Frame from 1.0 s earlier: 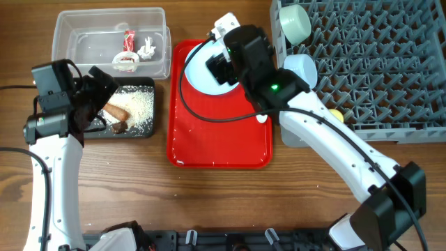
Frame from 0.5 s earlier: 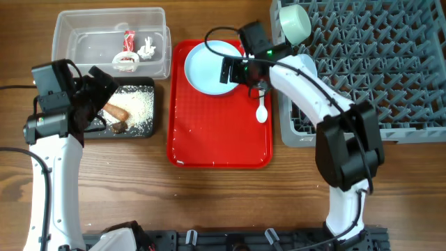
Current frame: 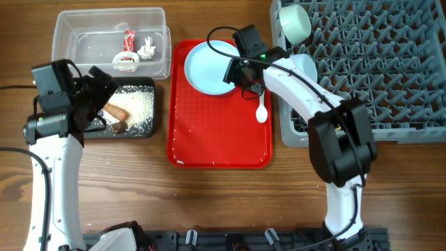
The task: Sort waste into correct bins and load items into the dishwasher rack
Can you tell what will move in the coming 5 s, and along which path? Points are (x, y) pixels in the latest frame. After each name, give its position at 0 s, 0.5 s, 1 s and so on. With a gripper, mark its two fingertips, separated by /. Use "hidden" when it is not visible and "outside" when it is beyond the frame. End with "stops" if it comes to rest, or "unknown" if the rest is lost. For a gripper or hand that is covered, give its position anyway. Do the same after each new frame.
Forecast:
light blue plate: (213, 67) (208, 77) (219, 43) hidden (333, 33) (340, 30) stops
robot's right gripper: (228, 78)/(244, 84) (234, 92)/(235, 93) (257, 42)/(258, 42) outside outside (296, 25)/(330, 4) (239, 102)/(260, 97) (248, 105)/(265, 102) (251, 106)/(263, 104) (256, 106)/(258, 105) (255, 86)/(257, 85)

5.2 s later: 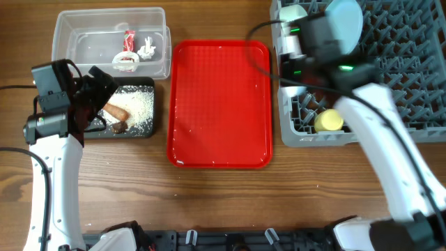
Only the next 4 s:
white plastic spoon: hidden (353, 81) (341, 83) (340, 90) stops
robot's left gripper: (89, 106)/(111, 78) (89, 106)/(111, 78) (89, 106)/(111, 78) (89, 106)/(111, 78) (89, 106)/(111, 78) (89, 106)/(111, 78) (89, 106)/(111, 78) (79, 110)/(102, 83) (119, 134)/(152, 132)
robot's right gripper: (294, 65)/(296, 65) (354, 81)/(355, 83) (346, 64)/(351, 92) (322, 89)/(363, 86) (340, 94)/(389, 89) (314, 130)/(351, 124) stops

